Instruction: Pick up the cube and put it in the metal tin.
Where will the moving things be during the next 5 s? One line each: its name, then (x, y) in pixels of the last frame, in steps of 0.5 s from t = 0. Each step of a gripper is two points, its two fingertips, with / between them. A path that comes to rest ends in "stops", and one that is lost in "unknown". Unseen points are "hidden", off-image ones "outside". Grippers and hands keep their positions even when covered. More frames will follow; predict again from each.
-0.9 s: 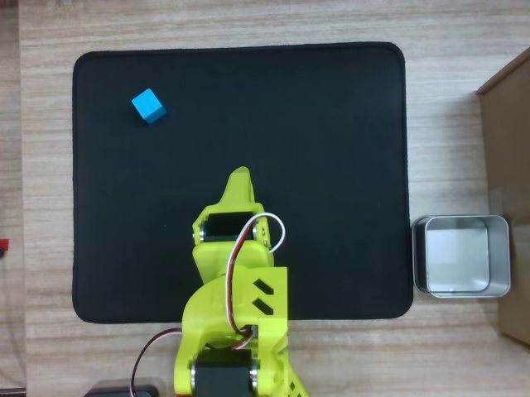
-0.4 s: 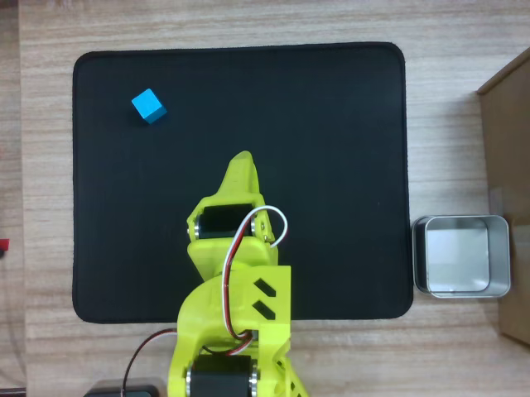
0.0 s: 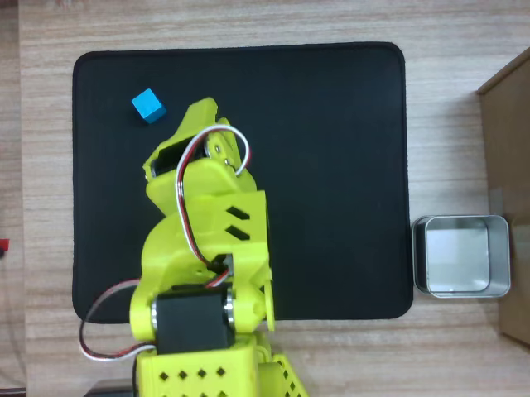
blue cube: (149, 106) (149, 106) hidden hidden hidden hidden (297, 171) hidden hidden hidden (466, 245)
gripper: (218, 116)/(214, 109) (198, 107)/(181, 85) (178, 117)/(159, 90) (169, 119)/(141, 81) (167, 123)/(158, 111) (183, 91)/(176, 77) (274, 161)/(270, 146) (403, 240)/(406, 226) (496, 253)/(502, 238) (486, 254)/(499, 215) (486, 174)/(496, 155)

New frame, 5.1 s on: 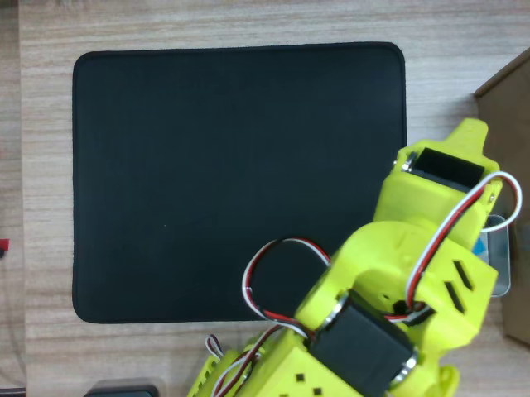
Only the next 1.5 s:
gripper: (469, 143)/(475, 131) (325, 91)/(325, 91) (232, 132)/(232, 132) (239, 171)/(239, 171)

